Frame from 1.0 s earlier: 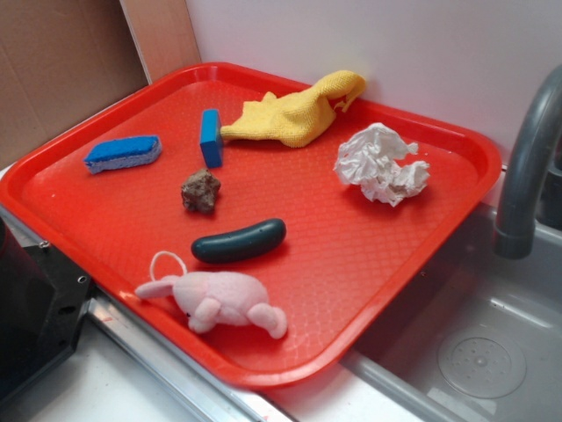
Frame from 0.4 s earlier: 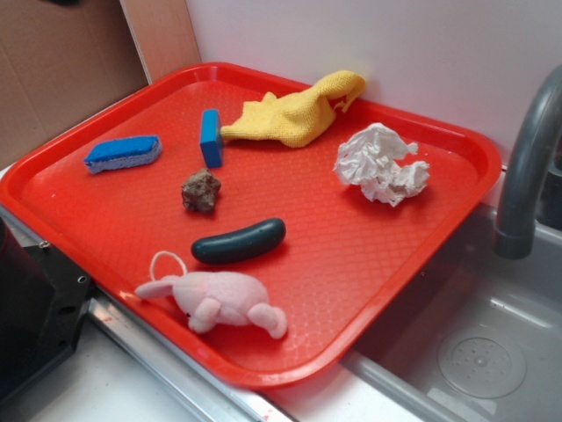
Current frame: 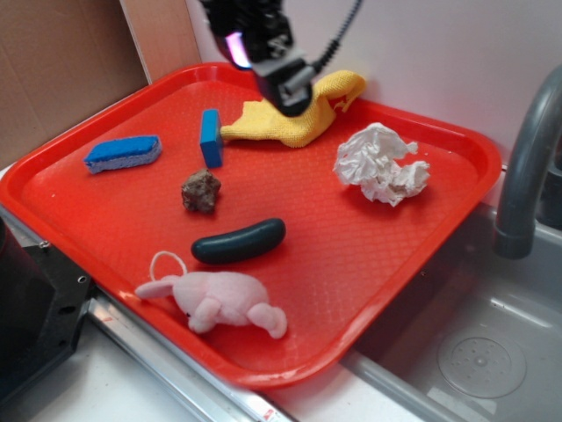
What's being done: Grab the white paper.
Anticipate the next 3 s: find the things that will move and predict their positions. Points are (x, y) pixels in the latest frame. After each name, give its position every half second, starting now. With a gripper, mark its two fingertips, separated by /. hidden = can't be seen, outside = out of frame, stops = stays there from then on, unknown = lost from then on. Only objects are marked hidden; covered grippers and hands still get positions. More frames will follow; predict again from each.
crumpled white paper: (380, 164) (380, 164) (380, 164) (381, 165) (364, 171) (295, 170) (205, 135)
robot's right gripper: (255, 69)/(293, 101) (335, 134)/(362, 179) (370, 132)/(392, 171) (369, 131)/(392, 170) (406, 191)/(421, 230) (339, 183)/(349, 200) (185, 78)/(200, 85)

